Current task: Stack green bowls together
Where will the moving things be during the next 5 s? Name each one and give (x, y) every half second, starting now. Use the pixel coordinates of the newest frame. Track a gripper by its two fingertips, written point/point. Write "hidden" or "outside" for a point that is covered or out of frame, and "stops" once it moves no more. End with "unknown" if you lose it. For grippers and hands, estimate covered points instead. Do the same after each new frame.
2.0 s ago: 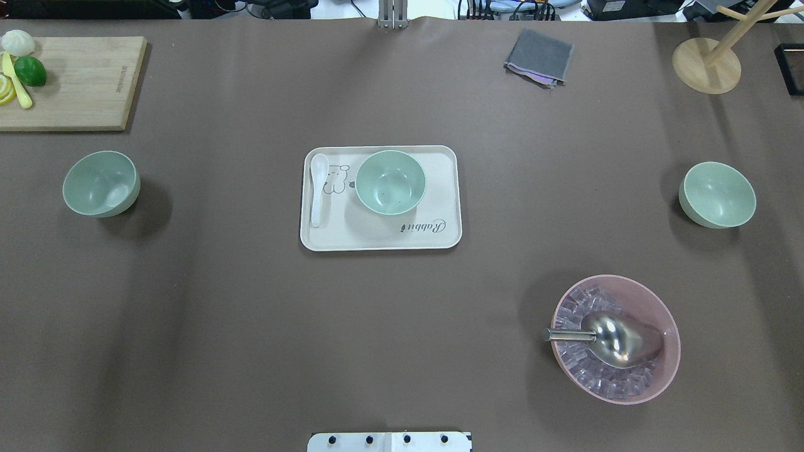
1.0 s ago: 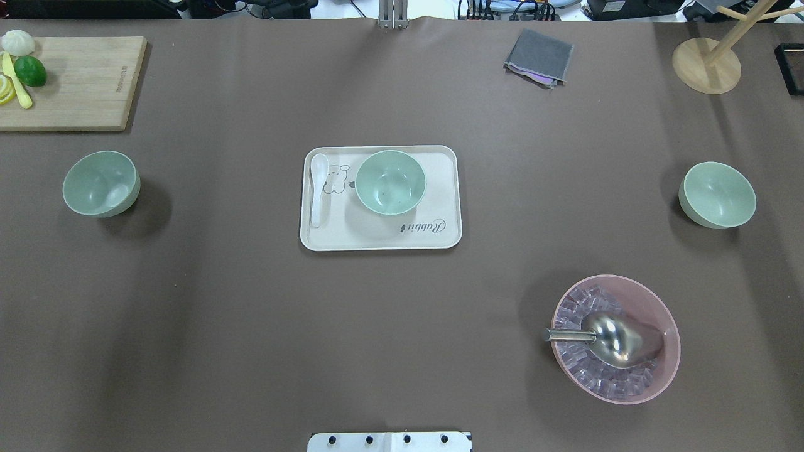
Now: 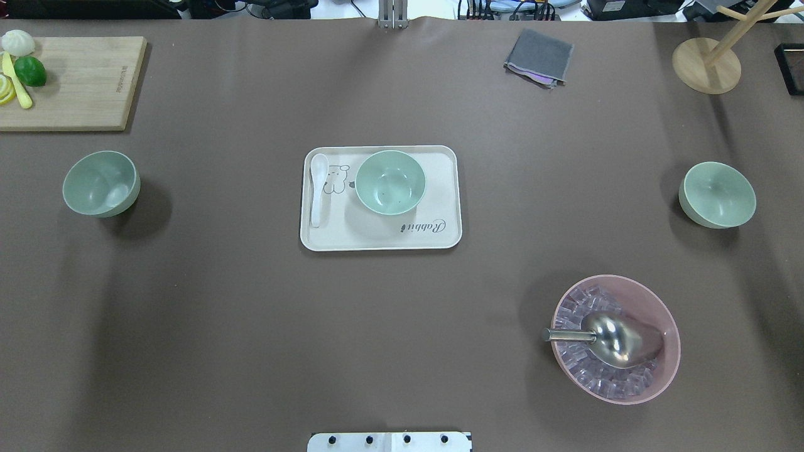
green bowl: (102, 183) (102, 183) (102, 183) (102, 183) (102, 183) (110, 182) (147, 170) (219, 178) (325, 183) (388, 178) (390, 179)
robot's left gripper: outside (8, 150)/(44, 163) (63, 162)/(96, 171) (63, 168)/(88, 177) (70, 172)/(83, 176) (87, 164)/(88, 165) (124, 158)/(125, 159) (240, 178)/(242, 178) (323, 180)/(325, 180) (355, 171)/(357, 171) (356, 171)/(358, 171)
robot's right gripper: (803, 188)/outside (774, 188)/outside (774, 192)/outside stops

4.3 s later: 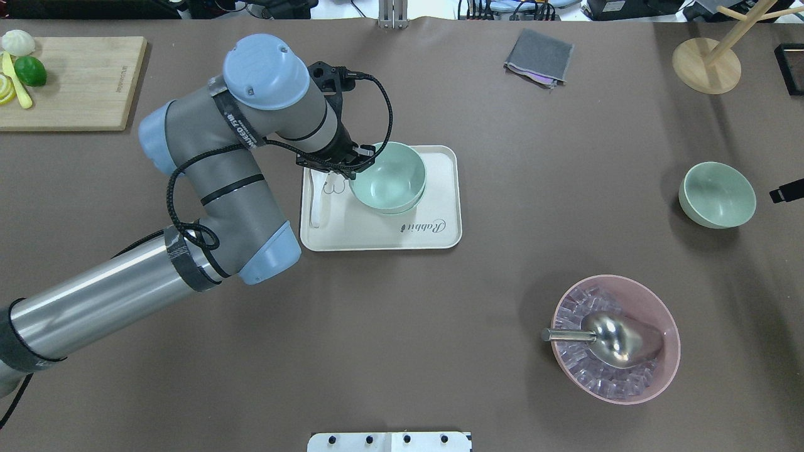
robot's left gripper: (350, 174)/(352, 174) (356, 169)/(357, 169) (358, 176)/(359, 176) (359, 177)/(360, 177) (358, 177)/(360, 177) (357, 178)/(359, 178) (357, 177)/(359, 177) (356, 174)/(358, 174) (357, 177)/(358, 177) (357, 179)/(359, 179) (326, 167)/(362, 167)

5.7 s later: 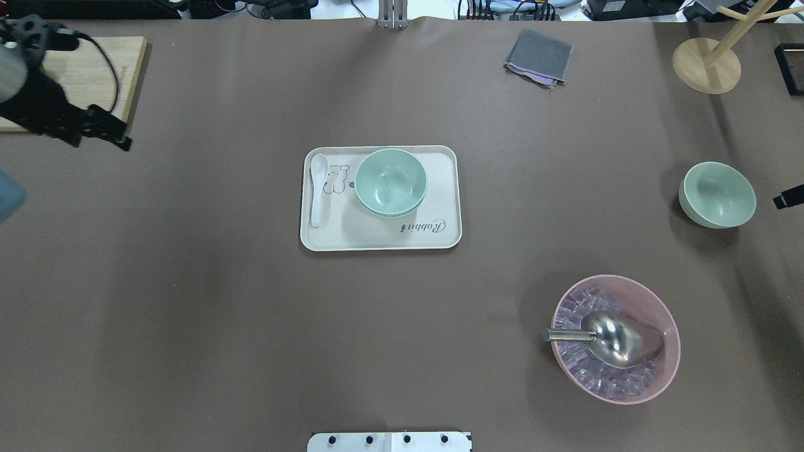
green bowl: (717, 195) (717, 195) (717, 195) (717, 195) (712, 190) (703, 182) (621, 160) (513, 141) (454, 143) (406, 150) (385, 161)
robot's left gripper: (84, 141)/(130, 145) outside/(34, 150) outside/(24, 155) outside/(20, 155) outside/(19, 157) outside/(18, 157) outside/(14, 167) outside/(11, 171) outside/(3, 169) stops
robot's right gripper: (778, 203)/outside (758, 191)/(803, 182) (737, 189)/(776, 185) (739, 194)/(763, 193) (740, 192)/(746, 192) (734, 183)/(736, 183) (658, 160)/(661, 160) (541, 146)/(543, 147) (466, 142)/(468, 143) (422, 162)/(424, 163) (417, 173)/(419, 174)

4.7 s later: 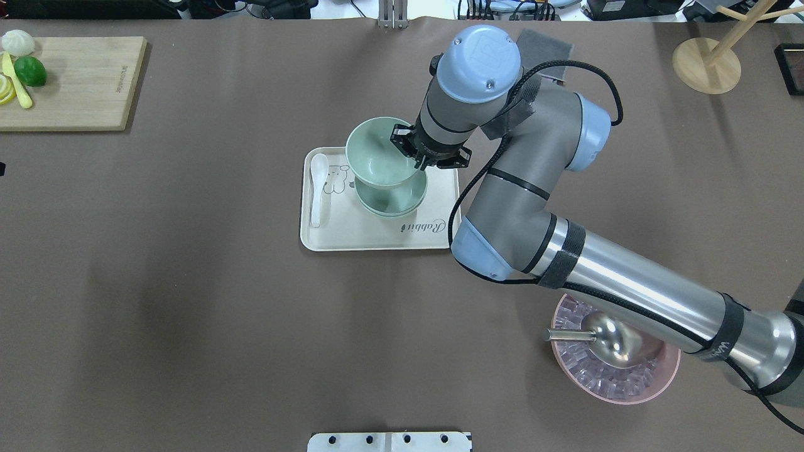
green bowl: (383, 153) (386, 167) (388, 175) stops
robot's right gripper: (416, 169)/(418, 170) (420, 177)/(423, 177) (423, 185)/(426, 186) (424, 187)/(427, 188) (423, 187)/(425, 188) (423, 187)/(425, 188) (424, 187)/(426, 188) (418, 184)/(432, 188) (403, 170)/(448, 182) (462, 155)/(510, 161) (555, 148)/(604, 145)

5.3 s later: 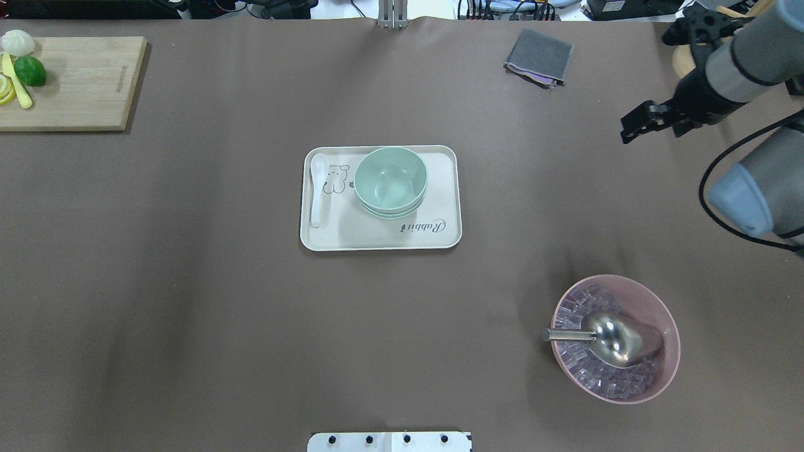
robot's right gripper: (626, 139)/(674, 133) (789, 152)/outside outside outside outside outside outside outside outside outside outside

